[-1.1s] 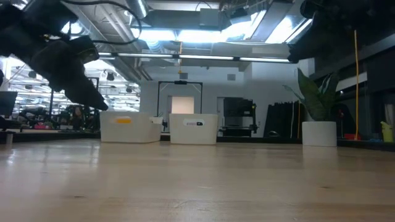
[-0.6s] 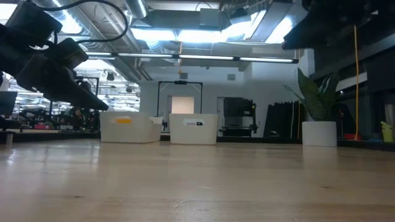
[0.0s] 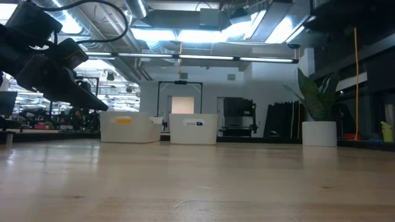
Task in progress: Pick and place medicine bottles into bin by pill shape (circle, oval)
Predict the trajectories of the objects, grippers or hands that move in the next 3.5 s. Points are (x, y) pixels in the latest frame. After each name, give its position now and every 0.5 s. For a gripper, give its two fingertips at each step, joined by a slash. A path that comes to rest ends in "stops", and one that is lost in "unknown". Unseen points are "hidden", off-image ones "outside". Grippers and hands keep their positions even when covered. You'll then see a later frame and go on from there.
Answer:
robot's right gripper: (312, 10)/(304, 22) (327, 36)/(314, 47) (332, 53)/(318, 62) stops

